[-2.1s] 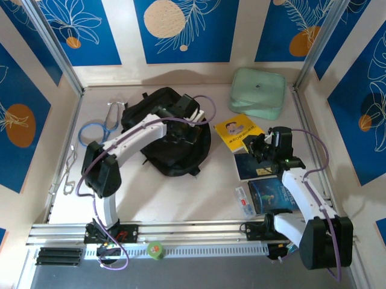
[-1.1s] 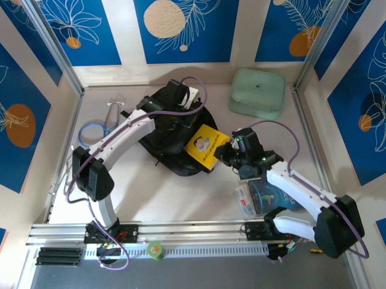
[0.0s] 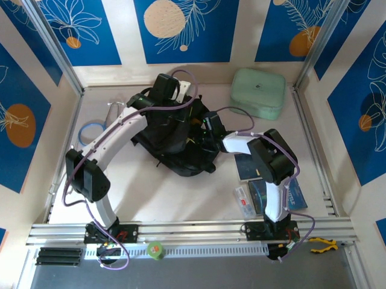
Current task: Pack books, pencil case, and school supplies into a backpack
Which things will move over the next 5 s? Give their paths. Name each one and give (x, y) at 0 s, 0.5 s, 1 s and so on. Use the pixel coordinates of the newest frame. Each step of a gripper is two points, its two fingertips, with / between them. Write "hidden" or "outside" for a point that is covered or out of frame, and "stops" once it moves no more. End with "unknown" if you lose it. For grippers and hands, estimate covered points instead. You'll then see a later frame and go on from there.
black backpack: (175, 130) (175, 131) (177, 132) (172, 131) (168, 129) (163, 127) stops
navy book with yellow label: (255, 166) (255, 166) (255, 166) (254, 165) (249, 164) (244, 162) (231, 162) stops
left gripper: (189, 114)/(188, 116) (193, 117)/(192, 121) (186, 128)/(185, 134) (178, 127)/(175, 134) (179, 123)/(177, 129) (180, 118)/(179, 125) (207, 133)/(204, 139) (222, 147)/(218, 152) (224, 153)/(220, 157) stops
right gripper: (189, 129)/(188, 138) (195, 129)/(202, 142) (238, 143)/(248, 154) (236, 147)/(248, 158) (231, 145)/(243, 156) (225, 144)/(238, 154) (226, 148)/(237, 159) (237, 157)/(246, 168) (236, 161)/(245, 171) (235, 160)/(243, 170) (235, 161)/(242, 169)

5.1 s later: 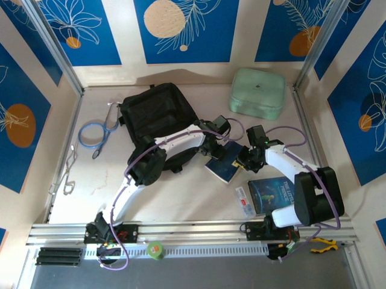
navy book with yellow label: (228, 161) (234, 154) (222, 145) (211, 137) (204, 135) (195, 123) (186, 111) (180, 110) (184, 118) (206, 122) (222, 123)
left gripper: (222, 155)/(218, 159) (229, 148)/(223, 153) (219, 137)/(214, 142) (209, 127)/(204, 132) (201, 125)/(199, 127) (190, 115)/(188, 117) (179, 105)/(177, 108) (172, 105)/(168, 111) (171, 116)/(163, 132) (180, 140)/(175, 149) (193, 150)/(186, 158)
right gripper: (235, 161)/(242, 169) (243, 152)/(245, 155) (233, 145)/(235, 148) (224, 137)/(226, 141) (220, 135)/(224, 141) (204, 130)/(208, 141) (188, 125)/(191, 139) (183, 122)/(185, 131) (187, 127)/(189, 130) (208, 130)/(210, 133) (222, 131)/(224, 134)

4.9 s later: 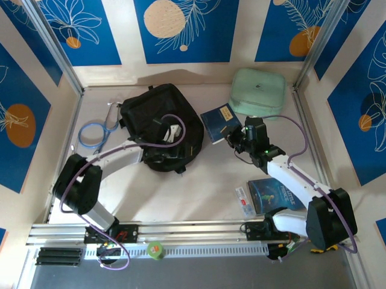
black backpack: (163, 128) (163, 128) (165, 128) (166, 129) (168, 129) stops
navy book with yellow label: (222, 123) (223, 125) (229, 127) (235, 129) (230, 133) (205, 138) (186, 133) (174, 124) hidden hidden hidden
left gripper: (192, 149)/(186, 158) (193, 152)/(188, 156) (190, 145)/(187, 148) (187, 137)/(185, 140) (184, 130)/(183, 132) (182, 124)/(181, 126) (181, 121)/(180, 124) (181, 121)/(180, 123) (184, 119)/(183, 122) (191, 124)/(190, 130) (191, 125)/(190, 132)
right gripper: (222, 131)/(224, 134) (224, 132)/(225, 135) (229, 135)/(231, 138) (235, 138)/(236, 141) (231, 141)/(232, 144) (207, 145)/(209, 148) (190, 138)/(192, 142) (180, 129)/(183, 134) (183, 129)/(188, 144) (205, 141)/(214, 153) (239, 157)/(249, 174)

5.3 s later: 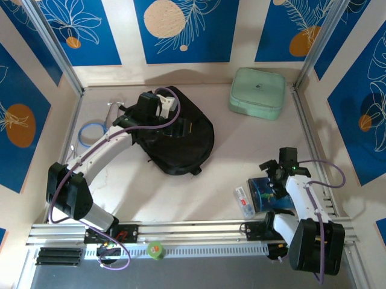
blue Little Prince book: (276, 193) (259, 167) (249, 161) (248, 161) (248, 161) (247, 161) (248, 159) (249, 157) (250, 155) (238, 143) (223, 137)
left gripper: (191, 126)/(189, 132) (204, 131)/(201, 137) (229, 142)/(225, 148) (240, 157)/(235, 161) (237, 157)/(233, 161) (235, 158)/(230, 162) (236, 153)/(231, 158) (237, 148)/(232, 153) (239, 142)/(234, 148) (218, 120)/(211, 127) (214, 124)/(202, 131)
right gripper: (261, 168)/(272, 188) (243, 148)/(257, 168) (241, 144)/(254, 160) (248, 165)/(259, 180) (248, 166)/(258, 179) (248, 167)/(257, 178) (250, 164)/(256, 173) (252, 160)/(256, 166) (254, 156)/(256, 160) (246, 146)/(248, 149) (234, 140)/(236, 143)

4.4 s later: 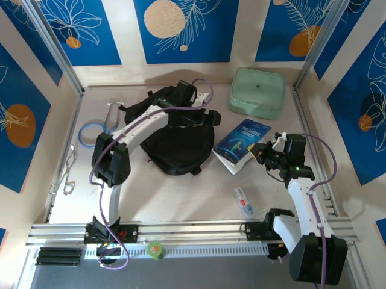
blue Little Prince book: (242, 144) (225, 137) (216, 136) (207, 134) (192, 125) (175, 111) (171, 105) (171, 101) (185, 110) (218, 115) (242, 122)
left gripper: (220, 119)/(214, 126) (214, 123)/(201, 131) (212, 125)/(205, 130) (207, 125)/(204, 128) (189, 118)/(187, 121) (168, 107)/(166, 110) (165, 102)/(163, 105) (163, 98)/(160, 105) (169, 108)/(161, 125) (189, 134)/(181, 143) (204, 150)/(197, 155)
right gripper: (249, 148)/(250, 151) (236, 140)/(238, 143) (228, 139)/(230, 142) (224, 138)/(227, 143) (216, 135)/(222, 145) (198, 127)/(206, 141) (188, 116)/(192, 129) (181, 108)/(183, 119) (195, 114)/(197, 118) (226, 119)/(228, 123) (248, 126)/(250, 130)

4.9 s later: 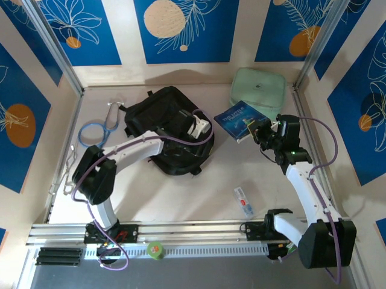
blue Little Prince book: (242, 121) (243, 124) (245, 128) (247, 131) (225, 140) (201, 142) (196, 133) (190, 132) hidden hidden hidden
left gripper: (204, 151)/(197, 156) (202, 146)/(197, 150) (201, 141)/(198, 145) (200, 137)/(198, 139) (196, 125)/(195, 128) (196, 122)/(195, 125) (197, 121)/(196, 123) (198, 121)/(196, 123) stops
right gripper: (248, 125)/(250, 129) (249, 129)/(251, 133) (251, 133)/(253, 136) (253, 137)/(255, 140) (235, 144)/(237, 147) (213, 142)/(215, 145) (207, 134)/(208, 137) (203, 133)/(204, 136) (193, 130)/(195, 133) (192, 130)/(197, 138) (200, 134)/(208, 147)

